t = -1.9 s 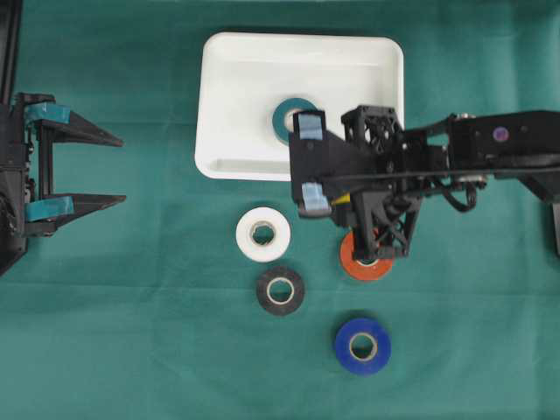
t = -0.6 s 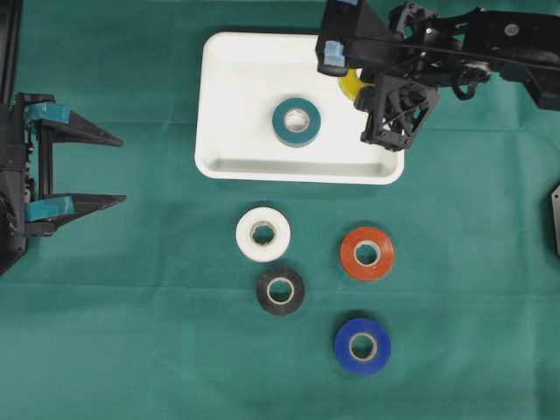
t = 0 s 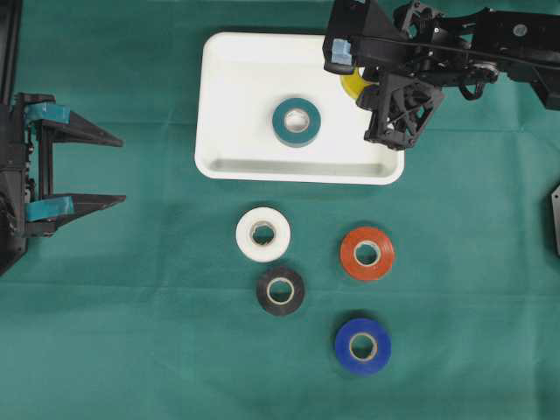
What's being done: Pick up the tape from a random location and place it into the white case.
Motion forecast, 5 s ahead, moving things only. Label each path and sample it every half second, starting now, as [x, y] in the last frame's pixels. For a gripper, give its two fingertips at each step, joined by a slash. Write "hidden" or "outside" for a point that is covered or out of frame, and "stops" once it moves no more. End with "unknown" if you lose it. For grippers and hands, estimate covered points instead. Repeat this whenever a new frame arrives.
yellow tape roll: [365, 81] [361, 89] [357, 97] [353, 105] [355, 108] [357, 111] [355, 123] stops
robot's right gripper: [353, 101]/[361, 80] [350, 105]/[358, 84] [345, 121]/[352, 102] [340, 128]/[347, 109] [340, 130]/[348, 112] [339, 135]/[351, 107] [334, 143]/[353, 98] [342, 132]/[362, 84] [362, 107]/[384, 55] [348, 138]/[366, 84] [347, 199]/[355, 140]

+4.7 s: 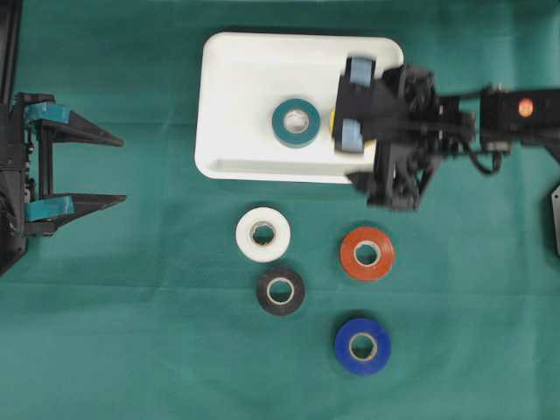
robot's left gripper: [122, 141]/[123, 203] [122, 141]/[123, 203] [122, 140]/[123, 203] [122, 139]/[124, 202] [122, 140]/[124, 202] [125, 165]/[119, 228] [124, 176]/[116, 240] [144, 187]/[134, 251] [220, 196]/[212, 260] [317, 202]/[312, 269] [393, 209]/[389, 277]
robot's right gripper: [341, 179]/[353, 122] [362, 198]/[370, 138] [422, 195]/[428, 132] [444, 213]/[445, 154] [445, 220]/[446, 161] stops

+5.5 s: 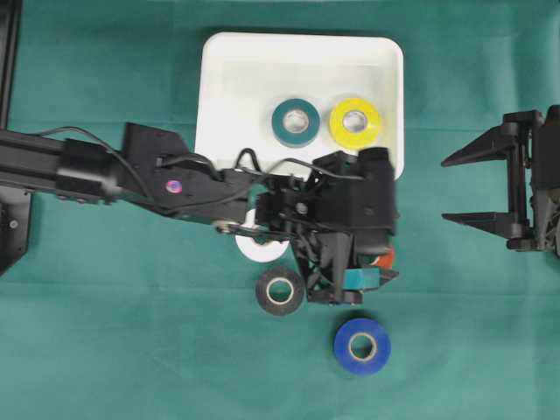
robot's left gripper: [397, 214]/[395, 280] [387, 222]/[384, 287] [387, 223]/[384, 288] [386, 225]/[382, 289] [386, 225]/[383, 290] [380, 232]/[377, 292] [374, 239]/[372, 294] [370, 242]/[368, 295] [367, 263]/[367, 277] [367, 264]/[367, 278] [363, 265]/[362, 280]

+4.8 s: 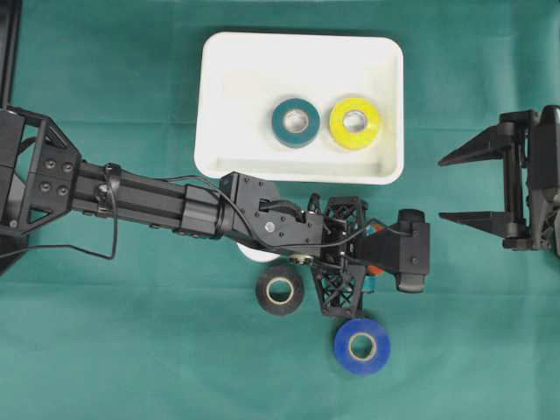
red tape roll: [369, 249] [369, 249] [373, 242] [373, 239] [373, 237] [374, 236] [374, 235] [366, 234] [299, 225] [235, 224] [213, 219]
robot's left gripper: [367, 264]/[366, 278] [369, 262]/[368, 277] [380, 252]/[378, 268] [378, 246]/[377, 263] [380, 245]/[378, 263] [381, 245]/[379, 263] [381, 244]/[379, 262] [378, 244]/[377, 262] [322, 235]/[321, 253] [240, 240]/[237, 258] [191, 233]/[188, 251]

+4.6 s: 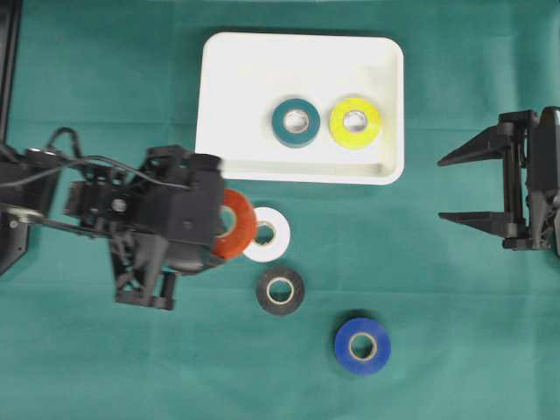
red tape roll: [222, 224] [210, 217] [198, 210] [231, 125] [227, 82] [224, 47] [224, 47] [227, 56] [237, 78] [243, 96] [244, 105]
robot's left gripper: [224, 239]/[221, 257] [191, 233]/[188, 251] [199, 226]/[196, 244] [236, 133]/[238, 149] [232, 63]/[238, 78] [231, 61]/[236, 75] [231, 60]/[237, 75] [231, 61]/[236, 75] [244, 89]/[249, 102] [253, 105]/[257, 117] [251, 114]/[255, 126]

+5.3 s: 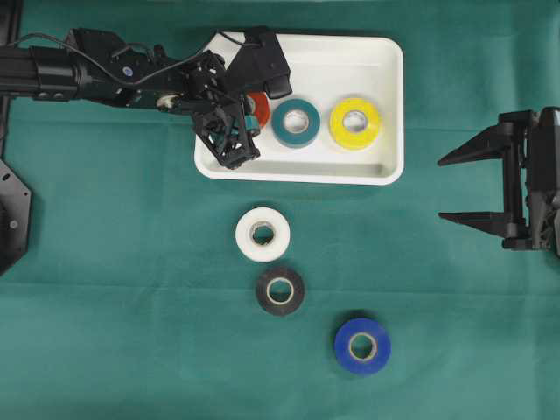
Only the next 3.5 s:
robot's left gripper: [252, 117]/[256, 129] [251, 99]/[266, 146] [253, 82]/[269, 132] [242, 66]/[259, 120] [255, 124]/[262, 182] [255, 160]/[254, 220] [204, 151]/[202, 216] [147, 151]/[143, 219]

